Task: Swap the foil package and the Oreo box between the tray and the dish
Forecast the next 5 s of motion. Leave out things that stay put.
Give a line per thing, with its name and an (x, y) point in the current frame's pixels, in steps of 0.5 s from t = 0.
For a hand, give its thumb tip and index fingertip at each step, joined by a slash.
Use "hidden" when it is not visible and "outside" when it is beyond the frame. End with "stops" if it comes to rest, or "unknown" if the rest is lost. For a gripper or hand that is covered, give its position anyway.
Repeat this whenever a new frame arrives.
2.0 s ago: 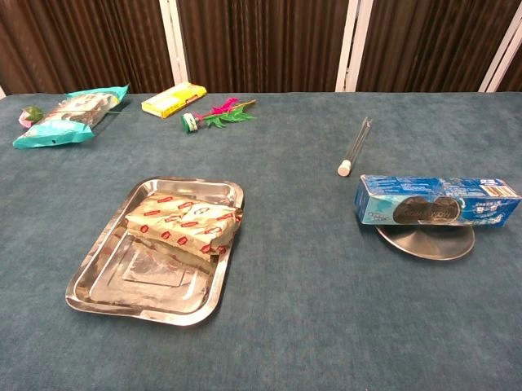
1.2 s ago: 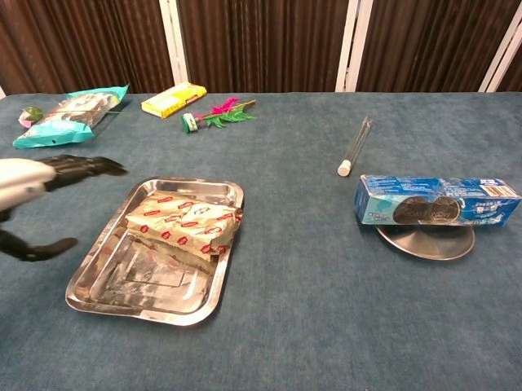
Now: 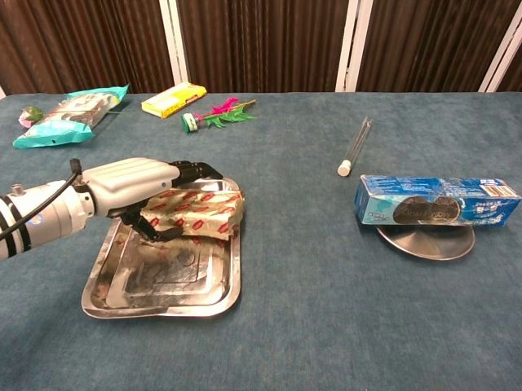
gold foil package: (189, 213) (188, 209) (229, 121) (259, 122) (283, 156) stops
blue Oreo box: (436, 200) (436, 200) (436, 200) (436, 200) (436, 200) (436, 200) (436, 200) (440, 208) (395, 209) (329, 271) (329, 271)
left robot hand: (181, 231)/(222, 178) (193, 215)/(210, 182) (236, 127)/(249, 93) (265, 124)/(280, 92) (294, 144)/(324, 92) (136, 193)/(183, 114) (0, 179)/(24, 104) (0, 179)/(23, 104) (0, 175)/(16, 99) (0, 183)/(13, 108) (0, 179)/(16, 104)
right robot hand: outside outside outside outside outside (520, 155)/(485, 87) (463, 223)/(422, 169) (440, 222)/(424, 187) (335, 234)/(374, 183) (375, 278)/(306, 186) (380, 128)/(348, 45)

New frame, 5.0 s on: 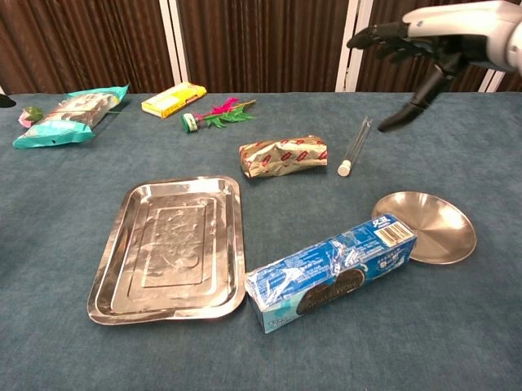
gold foil package: (283, 156) (283, 156) (283, 157) (285, 156) (303, 134) (436, 169) (434, 201) (431, 215) stops
left robot hand: (0, 179)/(16, 104) (0, 173)/(8, 97) (0, 175)/(7, 99) outside outside (0, 187)/(39, 109) (0, 202)/(45, 123) (35, 226)/(90, 144) (161, 277)/(221, 188) (300, 315)/(354, 229) (334, 286)/(360, 204)
right robot hand: (380, 128)/(348, 45) (312, 144)/(290, 88) (300, 169)/(288, 139) (293, 170)/(288, 143) (310, 149)/(304, 114) (440, 188)/(433, 144) (445, 213)/(420, 169) (471, 221)/(424, 145) outside outside outside

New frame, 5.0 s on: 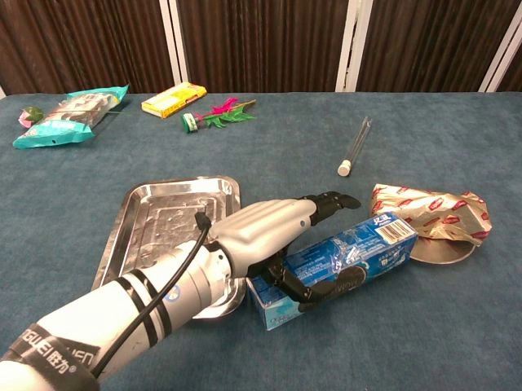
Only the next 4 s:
blue Oreo box: (330, 269) (328, 266) (337, 255) (220, 190) (170, 192) (164, 206) (156, 243) stops
left robot hand: (334, 286)/(360, 204) (330, 285)/(354, 214) (340, 272)/(357, 212) (223, 204)/(241, 149) (174, 202)/(192, 152) (169, 218)/(191, 150) (171, 231)/(195, 160) (172, 213)/(199, 135) outside

